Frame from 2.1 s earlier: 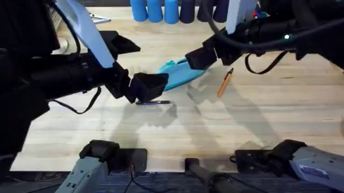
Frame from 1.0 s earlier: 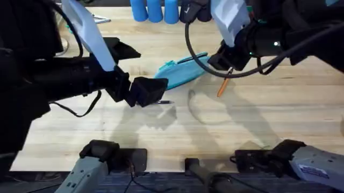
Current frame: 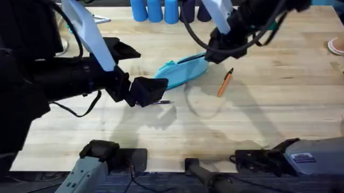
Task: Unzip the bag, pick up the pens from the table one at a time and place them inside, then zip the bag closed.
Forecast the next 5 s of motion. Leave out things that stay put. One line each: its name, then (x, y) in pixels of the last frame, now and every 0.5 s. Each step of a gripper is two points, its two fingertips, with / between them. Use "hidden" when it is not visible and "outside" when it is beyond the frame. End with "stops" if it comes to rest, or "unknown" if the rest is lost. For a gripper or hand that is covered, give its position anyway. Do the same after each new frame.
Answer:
robot's right gripper: (205, 57)/(205, 57) (199, 56)/(199, 56) (194, 56)/(194, 56) (192, 62)/(192, 62) (187, 61)/(187, 61) (191, 74)/(182, 54) (192, 75)/(183, 54) (192, 60)/(193, 34) (202, 42)/(213, 16) (205, 57)/(217, 33) (208, 49)/(232, 41)

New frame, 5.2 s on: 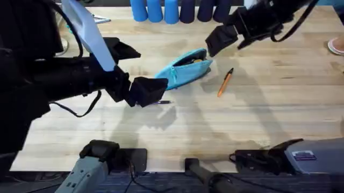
orange pen with black tip: (225, 83) (225, 83) (225, 83) (226, 83) (226, 83) (226, 84) (227, 76) (225, 46) (216, 15) (205, 29) (203, 52)
robot's right gripper: (212, 53)/(238, 46) (233, 51)/(264, 52) (225, 64)/(249, 70) (217, 74)/(239, 83) (215, 78)/(237, 90) (221, 84)/(230, 89) (225, 87)/(225, 87) (229, 38)/(229, 38) (219, 17)/(220, 17) (209, 32)/(209, 32) (211, 53)/(211, 53)

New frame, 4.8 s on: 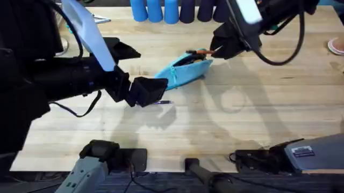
orange pen with black tip: (203, 52) (202, 52) (193, 58) (191, 63) (189, 64) (189, 62) (191, 63) (193, 65) (195, 64) stops
robot's right gripper: (212, 53)/(212, 53) (209, 51)/(209, 51) (199, 57)/(199, 57) (196, 63)/(196, 63) (193, 65)/(193, 65) (195, 61)/(195, 61) (195, 62)/(195, 61) (201, 73)/(188, 53) (201, 62)/(193, 36) (202, 46)/(208, 15) (200, 49)/(214, 26)

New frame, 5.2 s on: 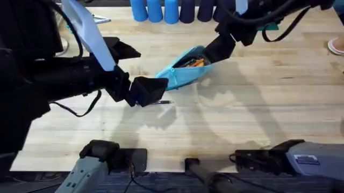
dark purple pen: (154, 102) (154, 102) (154, 102) (154, 102) (154, 102) (154, 102) (154, 102) (154, 102) (155, 104) (154, 104) (157, 91)
robot's left gripper: (141, 55)/(165, 76) (137, 71)/(155, 98) (143, 75)/(152, 104) (151, 82)/(157, 107) (149, 87)/(155, 111) (149, 90)/(154, 112) (155, 93)/(157, 116) (156, 95)/(158, 112) (158, 103)/(158, 104) stops
robot's right gripper: (201, 52)/(215, 30) (205, 52)/(220, 29) (206, 49)/(222, 27) (206, 49)/(222, 26) (205, 46)/(221, 23) (205, 46)/(221, 23) (205, 46)/(221, 23) (205, 46)/(221, 23) (205, 46)/(221, 23) (209, 43)/(226, 19) (220, 47)/(240, 21)

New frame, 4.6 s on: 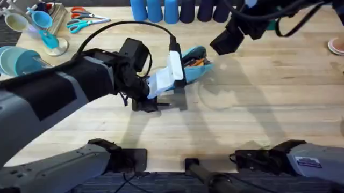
dark purple pen: (154, 104) (158, 88) (161, 73) (171, 57) (193, 42) (201, 47) (196, 59) (191, 63) hidden hidden (189, 64)
robot's left gripper: (157, 104)/(157, 104) (156, 100)/(156, 100) (157, 77)/(157, 77) (169, 57)/(169, 57) (191, 43)/(191, 43) (201, 46)/(202, 46) (197, 59)/(197, 59) (190, 66)/(192, 67) (182, 58)/(198, 75) (185, 51)/(200, 71) (174, 53)/(189, 77)
robot's right gripper: (212, 42)/(231, 16) (221, 48)/(240, 21) (228, 51)/(249, 25) (265, 41)/(297, 15) (279, 36)/(314, 10) (279, 36)/(314, 9) (279, 36)/(313, 9) (279, 35)/(314, 9) stops

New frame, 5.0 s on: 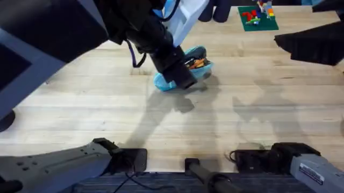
robot's left gripper: (174, 53)/(189, 77) (158, 58)/(173, 82) (131, 42)/(155, 69) (127, 72)/(148, 98) (135, 76)/(153, 99) (132, 71)/(151, 92) stops
robot's right gripper: (279, 34)/(315, 7) (276, 35)/(310, 7) (275, 36)/(309, 7) (274, 35)/(307, 7) (268, 35)/(298, 10) (256, 44)/(282, 15) (249, 33)/(277, 17) (226, 47)/(251, 32) (201, 77)/(219, 62) (188, 83)/(207, 77) (179, 92)/(197, 80)

